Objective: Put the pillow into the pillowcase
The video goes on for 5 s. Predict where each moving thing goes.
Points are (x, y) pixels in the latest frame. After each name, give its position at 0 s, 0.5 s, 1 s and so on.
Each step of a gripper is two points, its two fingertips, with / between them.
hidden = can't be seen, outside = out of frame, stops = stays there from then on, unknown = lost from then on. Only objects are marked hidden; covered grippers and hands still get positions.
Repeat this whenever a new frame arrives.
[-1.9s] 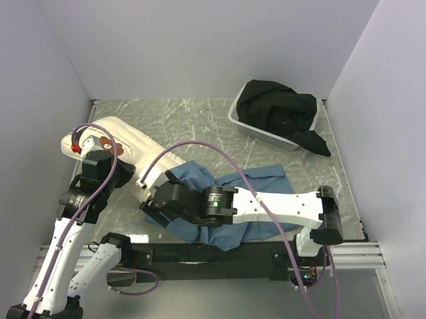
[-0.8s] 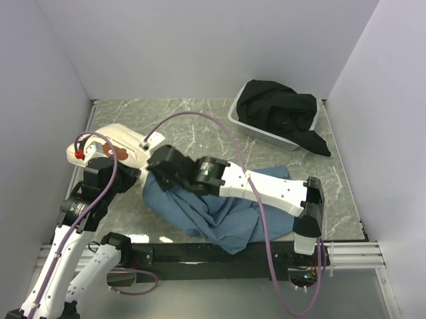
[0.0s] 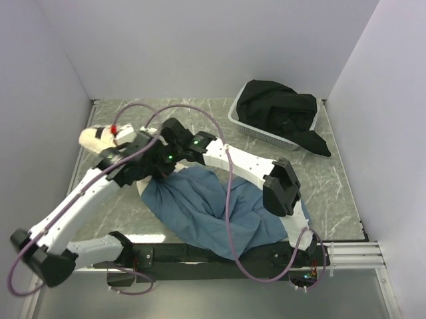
cream pillow with bear print: (141, 166) (168, 153) (181, 146) (198, 149) (220, 148) (220, 148) (219, 148) (201, 135) (196, 161) (196, 170) (197, 171)
blue pillowcase: (221, 210) (210, 232) (212, 224) (223, 216) (234, 210) (234, 210) (234, 211) (238, 198) (250, 198) stops
robot's left gripper: (147, 169)/(147, 168) (166, 160)/(167, 160) (177, 140)/(178, 140) (193, 132)/(212, 124) (174, 133)/(194, 120) (187, 151)/(202, 141) (203, 141)/(203, 141) (171, 129)/(171, 129) (161, 159)/(161, 159) (159, 171)/(159, 171) (161, 171)/(161, 171)
robot's right gripper: (149, 183)/(149, 183) (168, 191)/(168, 191) (187, 169)/(187, 169) (218, 157)/(218, 157) (240, 156)/(240, 156) (248, 156)/(248, 156) (246, 149)/(246, 149) (239, 126)/(239, 126) (218, 136)/(239, 134) (198, 186)/(216, 180) (203, 182)/(203, 182)

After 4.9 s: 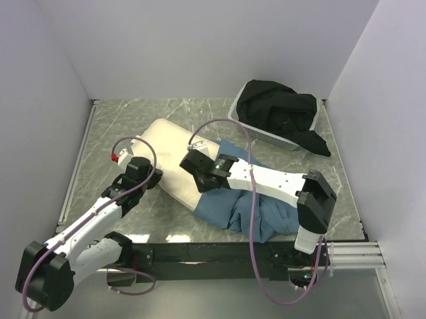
cream pillow with bear print: (197, 171) (193, 171) (196, 181) (196, 181) (196, 181) (179, 176) (182, 172) (186, 168) (191, 165) (180, 173) (186, 163)
blue pillowcase: (249, 197) (254, 199) (256, 203) (256, 201) (256, 201) (245, 191) (245, 189) (244, 185) (243, 180) (230, 177) (236, 176)
robot's left gripper: (160, 171)/(160, 171) (161, 154)/(161, 154) (163, 189)/(163, 189) (165, 189)/(165, 189) (163, 188)/(163, 188) (158, 158)/(158, 158) (155, 151)/(155, 151) (166, 148)/(166, 148) (188, 149)/(188, 149) (190, 160)/(190, 160) (174, 162)/(174, 162)
robot's right gripper: (204, 186)/(205, 186) (188, 139)/(191, 139) (219, 194)/(228, 193) (207, 204)/(217, 204) (212, 202)/(212, 202) (169, 141)/(169, 141) (184, 143)/(184, 143) (179, 132)/(179, 132) (174, 124)/(174, 124) (167, 126)/(167, 126) (174, 125)/(174, 125)

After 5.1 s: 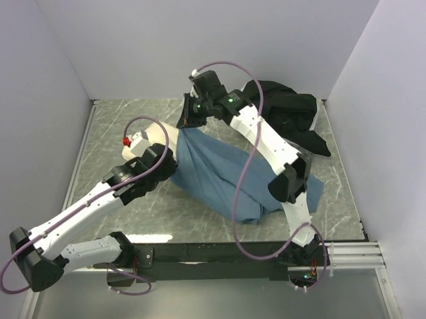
cream pillow with bear print: (186, 161) (165, 173) (157, 179) (158, 183) (160, 188) (160, 188) (161, 188) (171, 186) (174, 156) (177, 124) (179, 128)
blue pillowcase: (236, 176) (216, 171) (210, 179) (211, 186) (213, 194) (213, 194) (215, 197) (224, 202) (216, 181) (207, 157) (211, 175)
robot's left gripper: (175, 162)/(175, 162) (173, 135)/(173, 135) (145, 147)/(158, 135) (118, 159)/(134, 140) (108, 176)/(118, 155) (109, 182)/(120, 162) (102, 188)/(113, 167) (124, 170)/(124, 170) (132, 144)/(132, 144) (117, 85)/(117, 85) (146, 93)/(146, 93)
robot's right gripper: (177, 127)/(177, 127) (180, 136)/(180, 136) (177, 162)/(177, 162) (181, 147)/(200, 144) (167, 150)/(188, 146) (151, 187)/(169, 180) (165, 181)/(171, 180) (173, 178)/(173, 178) (156, 154)/(156, 154) (180, 114)/(180, 114) (188, 79)/(188, 79)

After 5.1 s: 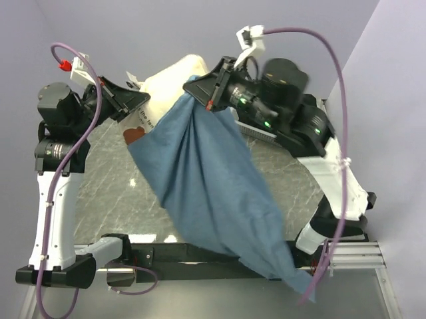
cream pillow with bear print: (180, 133) (176, 138) (166, 132) (173, 130) (186, 130) (147, 131) (164, 149) (189, 165) (181, 139) (156, 128) (208, 153)
blue pillowcase: (213, 183) (194, 175) (185, 170) (198, 165) (220, 158) (182, 170) (171, 191) (182, 201) (187, 180) (185, 176) (211, 209)
robot's left gripper: (148, 94)/(148, 94) (159, 110)/(159, 110) (143, 92)/(143, 92) (114, 74)/(114, 74) (154, 113)/(154, 113) (97, 96)/(97, 96) (161, 134)/(161, 134) (202, 170)/(202, 170) (225, 177)/(234, 183) (187, 144)/(193, 151) (127, 143)/(145, 131)
robot's right gripper: (186, 83)/(186, 83) (181, 95)/(181, 95) (200, 71)/(200, 71) (179, 70)/(179, 70) (194, 64)/(194, 64) (167, 80)/(167, 80) (207, 135)/(207, 135) (226, 154)/(226, 154) (217, 118)/(217, 118) (220, 143)/(220, 143) (232, 183)/(232, 183)

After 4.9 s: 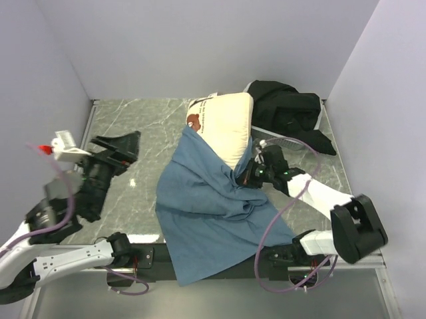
cream pillow with bear print: (209, 153) (205, 156) (207, 162) (211, 171) (214, 180) (214, 182) (214, 183) (211, 178) (188, 143) (205, 122) (201, 117)
blue pillowcase: (212, 209) (208, 206) (203, 205) (199, 210) (196, 219) (196, 221) (196, 220) (195, 215) (177, 183) (177, 156) (167, 145)
robot's left gripper: (124, 143)/(140, 131) (142, 127)/(159, 114) (145, 125)/(151, 108) (155, 104)/(162, 92) (187, 157)/(193, 144) (194, 166)/(200, 152) (198, 174)/(205, 158) (195, 146)/(195, 146) (191, 90)/(191, 90) (185, 54)/(185, 54) (183, 56)/(183, 56)
robot's right gripper: (234, 183)/(234, 183) (217, 136)/(217, 136) (203, 96)/(203, 96) (189, 132)/(189, 132) (208, 160)/(208, 160) (210, 161)/(210, 161) (208, 163)/(208, 163) (215, 155)/(236, 154) (251, 130)/(272, 137) (251, 118)/(271, 125) (270, 112)/(290, 120)

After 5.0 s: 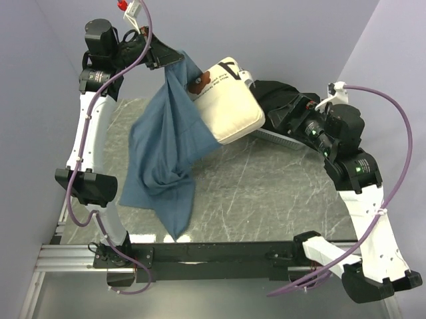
cream pillow with bear print: (202, 116) (187, 132) (185, 149) (192, 158) (196, 163) (196, 161) (196, 155) (198, 141) (197, 134) (196, 132) (195, 130)
blue pillowcase: (168, 146) (149, 131) (160, 133) (162, 137) (163, 140) (164, 138) (165, 135) (166, 131) (165, 128) (168, 126) (171, 124)
robot's left gripper: (184, 56)/(184, 56) (184, 64)/(184, 64) (222, 111)/(222, 111) (201, 125)/(201, 125) (208, 125)/(208, 125) (214, 138)/(214, 138) (215, 156)/(217, 156) (165, 163)/(178, 157) (169, 185)/(179, 180) (169, 169)/(178, 161) (163, 152)/(166, 149)
robot's right gripper: (270, 112)/(290, 120) (244, 115)/(260, 121) (220, 155)/(235, 162) (237, 158)/(253, 168) (246, 174)/(258, 187) (222, 189)/(232, 202) (218, 181)/(218, 181) (219, 161)/(219, 161) (215, 146)/(215, 146) (216, 141)/(217, 141) (217, 139)/(218, 139)

